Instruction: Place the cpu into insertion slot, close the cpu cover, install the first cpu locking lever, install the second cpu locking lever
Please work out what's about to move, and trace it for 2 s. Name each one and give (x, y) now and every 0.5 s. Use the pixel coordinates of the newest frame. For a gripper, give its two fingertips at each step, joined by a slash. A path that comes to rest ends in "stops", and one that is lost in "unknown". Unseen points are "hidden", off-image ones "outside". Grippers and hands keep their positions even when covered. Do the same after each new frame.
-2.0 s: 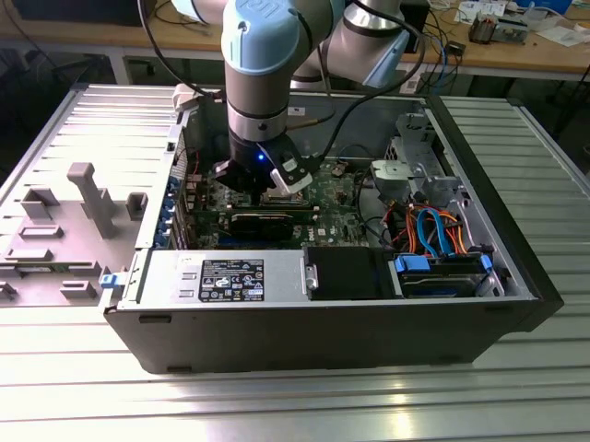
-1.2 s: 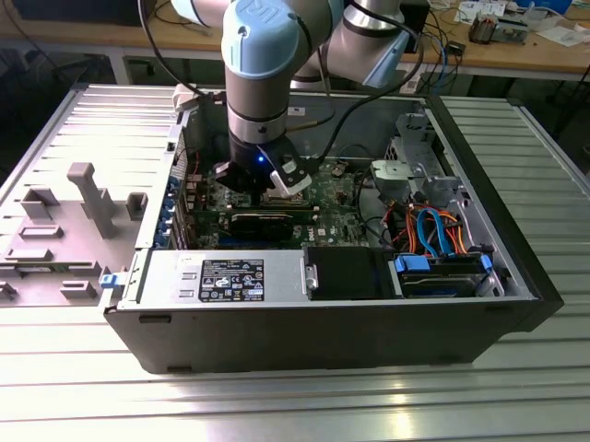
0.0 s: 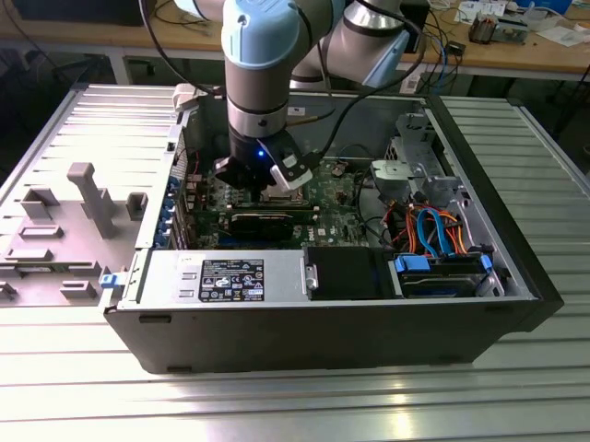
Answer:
gripper: (257, 197)/(256, 197) (257, 193)/(256, 193) (256, 186)/(256, 186) stops

